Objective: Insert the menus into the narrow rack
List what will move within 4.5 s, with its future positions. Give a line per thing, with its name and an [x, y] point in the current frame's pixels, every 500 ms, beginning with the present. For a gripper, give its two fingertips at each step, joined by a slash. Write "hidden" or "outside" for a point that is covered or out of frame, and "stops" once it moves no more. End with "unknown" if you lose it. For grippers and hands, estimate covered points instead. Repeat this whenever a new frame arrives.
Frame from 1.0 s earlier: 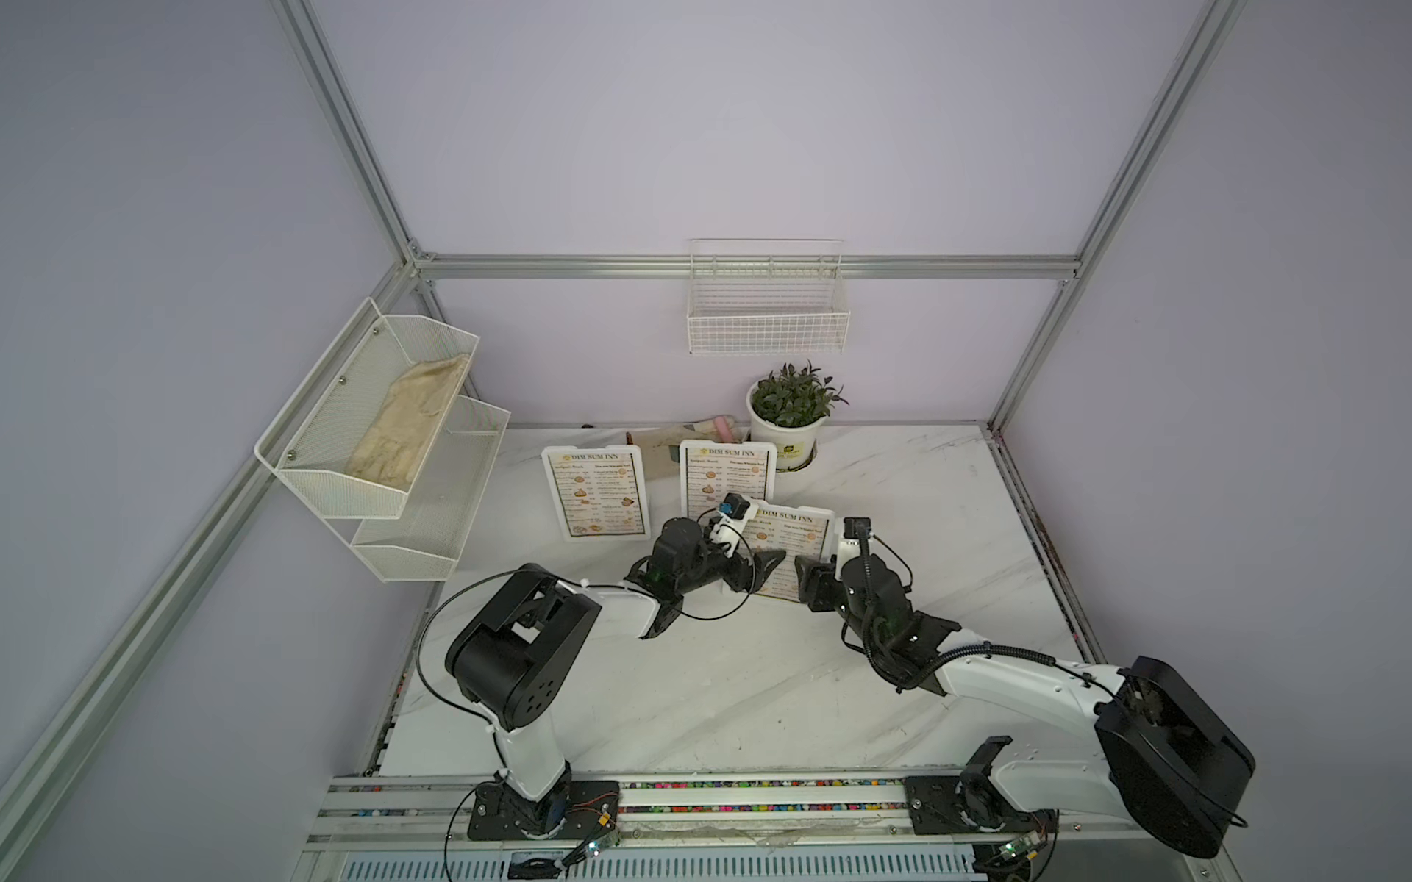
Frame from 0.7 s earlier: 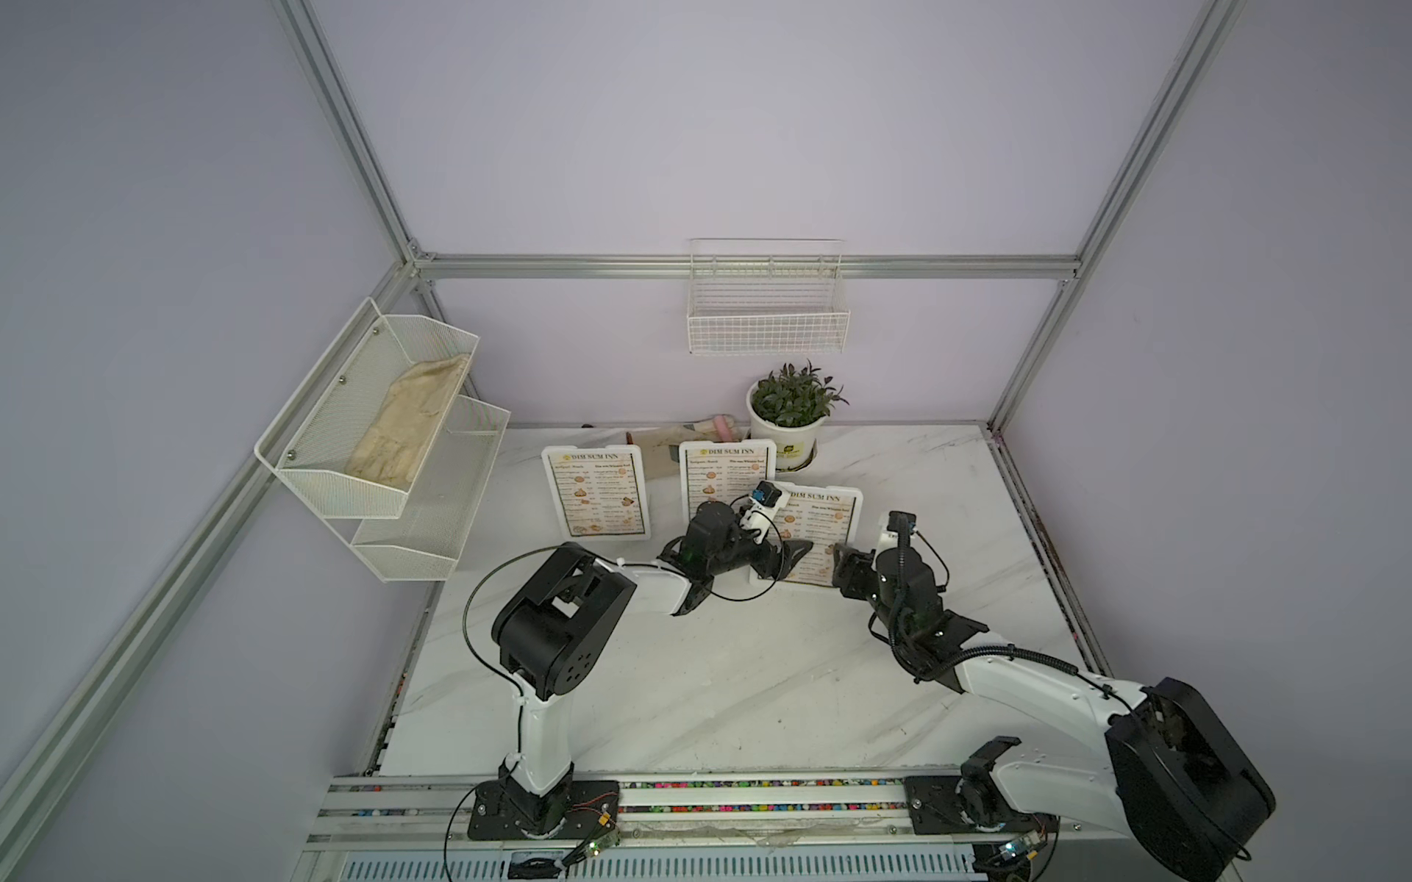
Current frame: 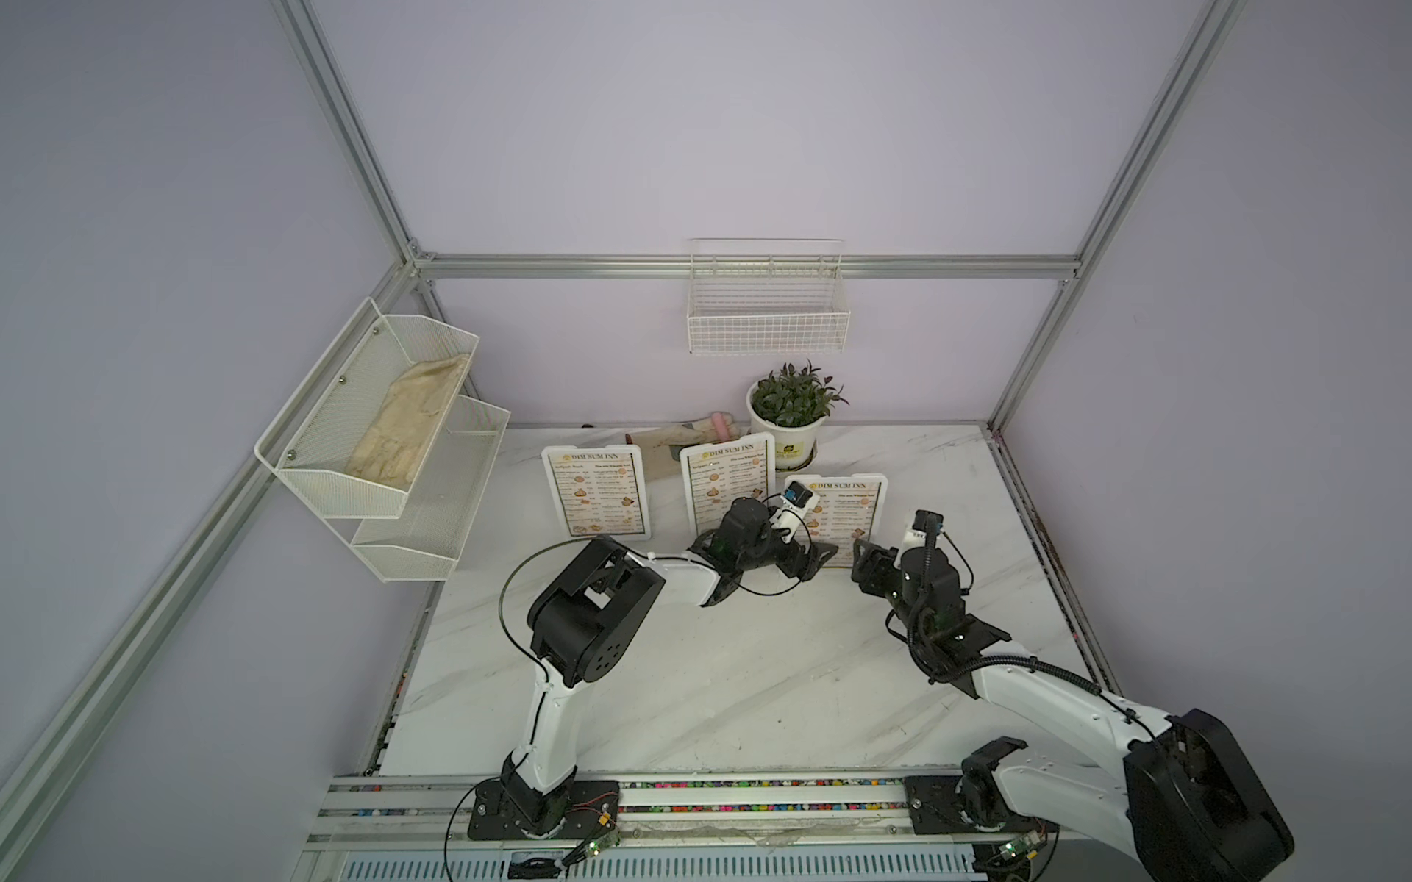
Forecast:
white-framed menu: [834, 520] [838, 515] [836, 516] [835, 514] [831, 508] [826, 489] stops
robot's left gripper: [807, 521]/[837, 548] [806, 509]/[842, 539] [758, 504]/[802, 533] [703, 507]/[749, 524] [691, 511]/[735, 523] [690, 497]/[735, 512] [627, 500]/[682, 507] [514, 562]/[576, 544] [509, 560]/[566, 544] [522, 551]/[578, 541]
robot's right gripper: [859, 541]/[892, 551] [854, 552]/[884, 560] [839, 567]/[868, 573] [825, 569]/[852, 575] [814, 553]/[840, 559] [809, 529]/[834, 537] [826, 512]/[870, 526] [906, 502]/[963, 518] [896, 523]/[947, 529] [895, 524]/[945, 529]

